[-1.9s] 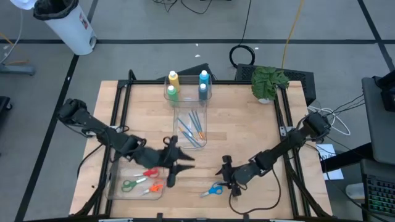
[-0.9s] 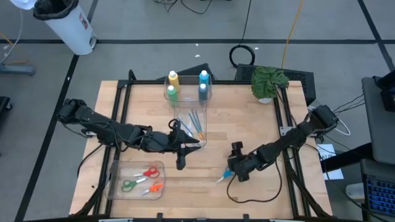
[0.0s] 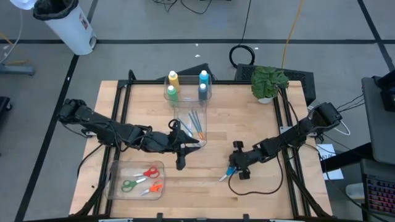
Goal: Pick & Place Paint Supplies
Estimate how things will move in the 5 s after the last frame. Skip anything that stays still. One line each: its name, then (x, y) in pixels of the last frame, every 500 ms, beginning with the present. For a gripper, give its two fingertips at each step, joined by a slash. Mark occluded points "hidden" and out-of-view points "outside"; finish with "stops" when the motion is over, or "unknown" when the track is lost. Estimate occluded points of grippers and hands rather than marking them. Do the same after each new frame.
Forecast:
blue-handled scissors: (229, 172) (226, 169) (226, 167) (221, 158) (221, 149) (220, 141) (219, 135) (211, 141) (191, 160) (156, 183) (145, 179)
robot's left gripper: (200, 141)/(201, 147) (199, 141)/(200, 147) (199, 141)/(200, 147) (206, 142)/(208, 154) (211, 134)/(215, 147) (214, 129)/(217, 139) (215, 132)/(216, 135) (215, 133)/(215, 133) (190, 156)/(190, 157) (149, 179)/(149, 179) (142, 177)/(142, 177)
robot's right gripper: (231, 163)/(230, 158) (231, 161)/(231, 161) (226, 162)/(226, 162) (224, 148)/(224, 148) (227, 132)/(227, 132) (227, 130)/(227, 130) (227, 130)/(227, 130) (227, 130)/(227, 130) (230, 141)/(233, 133) stops

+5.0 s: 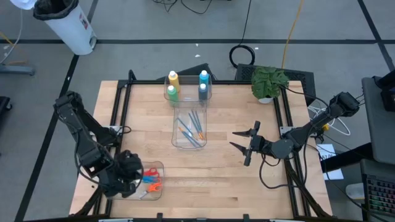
blue-handled scissors: (145, 179) (137, 187) (142, 186) stops
robot's left gripper: (142, 177)/(142, 177) (128, 187)/(128, 188) (132, 182)/(133, 187) (144, 172)/(146, 180) (180, 154)/(178, 165) (190, 135)/(187, 146) (171, 119)/(170, 128) (155, 120)/(155, 128) (155, 123)/(155, 132) (157, 125)/(157, 134) (157, 127)/(155, 135)
robot's right gripper: (230, 141)/(233, 133) (230, 141)/(233, 133) (230, 141)/(233, 133) (230, 141)/(233, 133) (230, 141)/(233, 133) (230, 141)/(233, 133) (235, 142)/(237, 133) (246, 134)/(248, 126) (254, 127)/(256, 120) (258, 125)/(259, 118) (255, 140)/(255, 132)

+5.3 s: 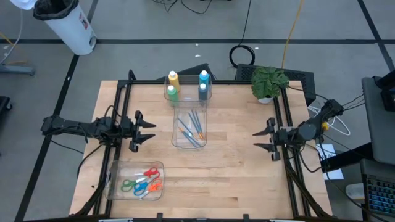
robot's right gripper: (256, 142)/(255, 134) (254, 136)/(254, 129) (252, 132)/(252, 124) (252, 132)/(251, 124) (250, 131)/(250, 124) (248, 133)/(248, 126) stops

